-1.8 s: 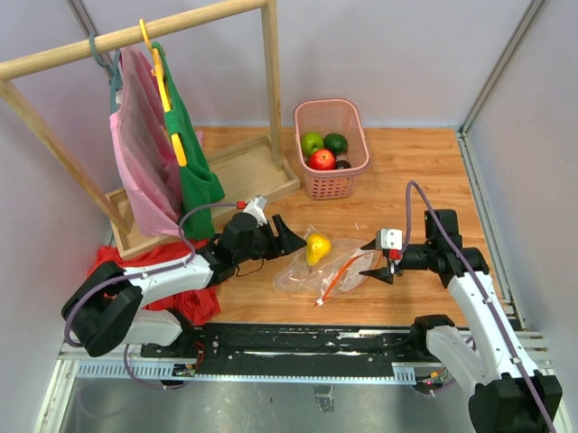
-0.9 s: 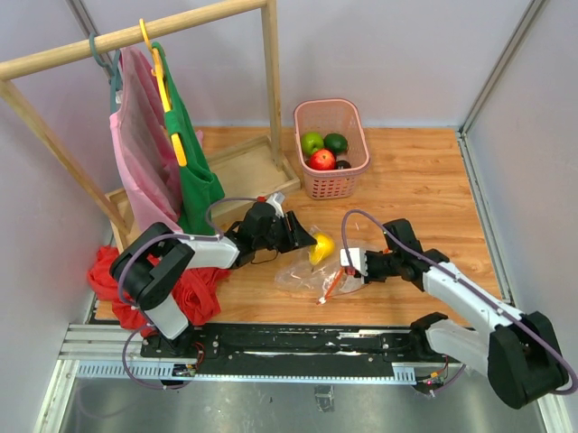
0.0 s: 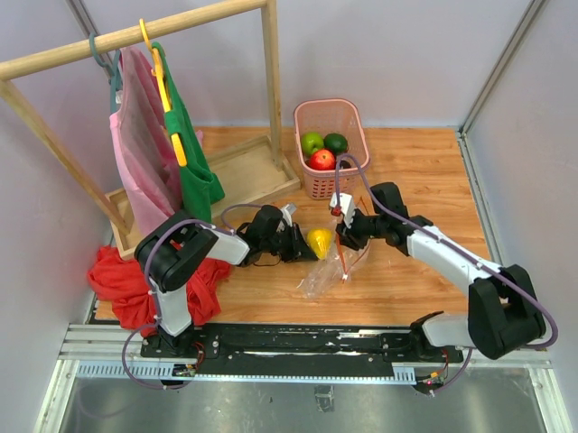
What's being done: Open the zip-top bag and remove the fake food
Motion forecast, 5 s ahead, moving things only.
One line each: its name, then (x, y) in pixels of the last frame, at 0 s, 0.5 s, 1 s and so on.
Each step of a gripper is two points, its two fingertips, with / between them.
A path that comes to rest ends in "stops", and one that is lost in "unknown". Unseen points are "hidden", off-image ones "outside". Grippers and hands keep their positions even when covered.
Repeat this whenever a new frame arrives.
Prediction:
yellow fake pear: (320, 242) (319, 242) (319, 243) (318, 247) (317, 253) (315, 254) (311, 254) (310, 256) (310, 257) (313, 249) (315, 244)
robot's left gripper: (316, 258)/(317, 258) (309, 256)/(313, 254) (304, 247)/(310, 244) (307, 232)/(316, 228) (308, 241)/(310, 240) (310, 241)/(310, 241) (305, 241)/(310, 239) (291, 238)/(306, 231) (289, 263)/(304, 257) (304, 258)/(304, 257) (307, 258)/(307, 258)
robot's right gripper: (335, 241)/(337, 234) (341, 247)/(345, 241) (346, 247)/(347, 246) (340, 248)/(341, 248) (332, 245)/(334, 245) (326, 245)/(329, 244) (320, 249)/(324, 245) (324, 251)/(328, 247) (324, 254)/(328, 249) (322, 253)/(328, 248) (320, 247)/(330, 239)

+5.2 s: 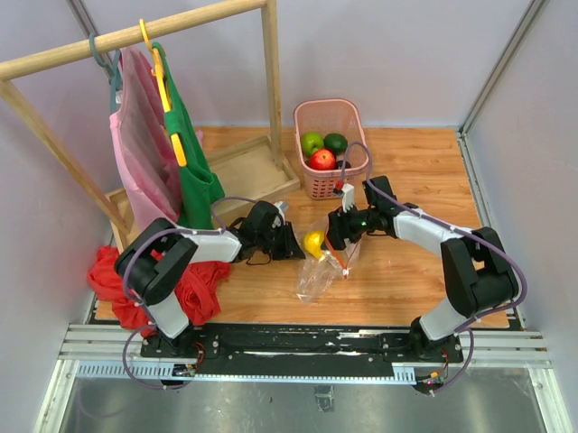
clear zip-top bag with orange zipper: (326, 257) (329, 256) (331, 254) (335, 252) (337, 249) (337, 249) (336, 254) (332, 254) (328, 252) (323, 252) (320, 258)
yellow fake pear: (315, 244) (320, 241) (325, 239) (327, 233) (326, 227) (325, 229) (324, 236) (324, 236) (321, 236) (317, 240) (315, 245)
robot's left gripper: (301, 257)/(305, 257) (295, 248)/(300, 247) (305, 241)/(311, 239) (309, 241)/(314, 240) (313, 240)/(316, 239) (314, 241)/(317, 240) (305, 248)/(309, 248) (305, 246)/(309, 245) (306, 226)/(312, 224) (311, 227)/(315, 225) (314, 230)/(318, 228)
robot's right gripper: (322, 247)/(332, 238) (327, 246)/(337, 238) (337, 244)/(344, 239) (332, 238)/(340, 232) (325, 229)/(337, 219) (326, 230)/(334, 220) (349, 246)/(357, 236) (338, 239)/(339, 237) (331, 235)/(335, 232) (326, 238)/(332, 231) (318, 245)/(329, 233)

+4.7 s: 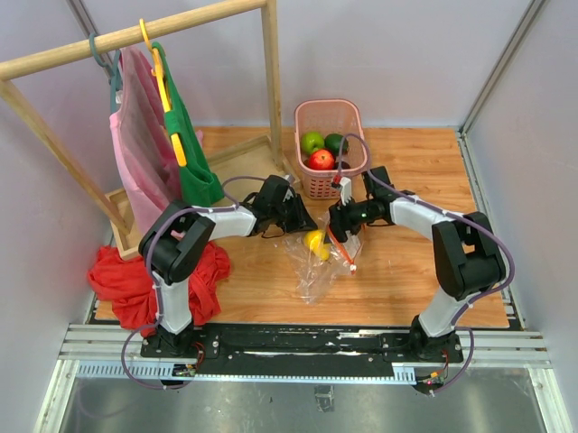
clear zip-top bag with orange zipper: (322, 255) (319, 260) (317, 260) (323, 260) (333, 262) (336, 262) (335, 260) (334, 259) (332, 263) (328, 267) (326, 270)
yellow fake pear: (316, 244) (314, 247) (316, 246) (330, 245) (335, 248) (336, 248) (337, 246) (338, 244) (341, 247) (339, 250) (339, 252)
robot's left gripper: (313, 228)/(317, 227) (314, 230)/(318, 228) (314, 230)/(318, 228) (309, 229)/(316, 225) (302, 230)/(315, 228) (318, 250)/(335, 261) (326, 251)/(326, 251) (318, 250)/(318, 250) (316, 260)/(316, 260) (308, 271)/(308, 271) (311, 274)/(311, 274)
robot's right gripper: (323, 240)/(331, 232) (314, 248)/(326, 234) (306, 251)/(320, 239) (315, 252)/(327, 241) (330, 250)/(338, 239) (331, 252)/(337, 242) (334, 251)/(339, 239) (334, 251)/(339, 238) (337, 256)/(344, 240) (342, 255)/(356, 233) (332, 253)/(344, 234)

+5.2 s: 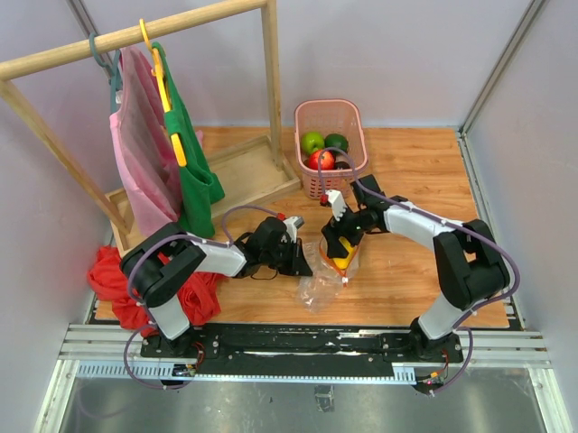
clear zip-top bag with orange zipper: (326, 271) (326, 271) (326, 270) (326, 268) (328, 268) (326, 266) (317, 259) (311, 257) (307, 256) stops
yellow fake pear: (341, 253) (341, 253) (343, 252) (343, 249) (347, 240) (351, 209) (354, 159) (352, 148) (352, 143) (343, 163) (344, 167)
robot's left gripper: (312, 274)/(312, 274) (312, 273)/(312, 273) (312, 273)/(312, 273) (312, 273)/(312, 273) (311, 273)/(311, 273) (309, 272)/(309, 272) (299, 268)/(299, 268) (292, 265)/(292, 265) (286, 260)/(288, 260) (280, 247)/(290, 249) (272, 224)/(294, 228)
robot's right gripper: (328, 255)/(340, 237) (331, 263)/(343, 242) (336, 259)/(344, 243) (334, 256)/(340, 240) (333, 246)/(342, 236) (341, 217)/(348, 209) (344, 159)/(353, 150) (345, 139)/(358, 131) (336, 136)/(354, 126) (337, 137)/(361, 121) (366, 135)/(389, 118)

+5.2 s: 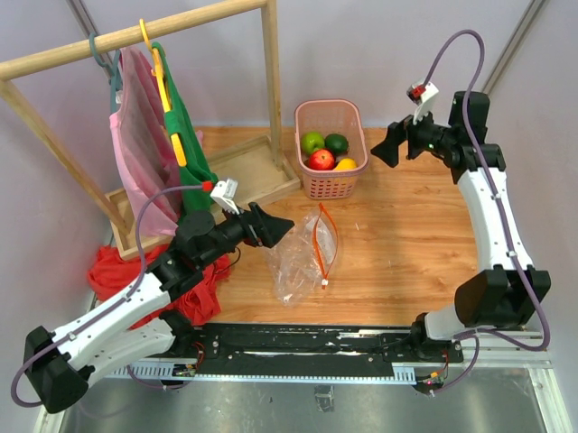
robot's left gripper: (271, 216)/(292, 220) (263, 195)/(283, 199) (249, 169)/(274, 174) (240, 151)/(268, 158) (247, 150)/(276, 156) (257, 151)/(287, 157) (262, 150)/(292, 158) (265, 146)/(295, 154) (264, 144)/(294, 152) (261, 142)/(291, 150) (260, 141)/(290, 149)
robot's right gripper: (373, 149)/(396, 132) (398, 177)/(426, 160) (411, 179)/(444, 161) (430, 157)/(470, 148) (428, 160)/(467, 154) (428, 161)/(466, 156) (427, 166)/(466, 160) (427, 166)/(466, 161) (426, 167)/(465, 162) (426, 164)/(464, 160) (428, 161)/(467, 157)

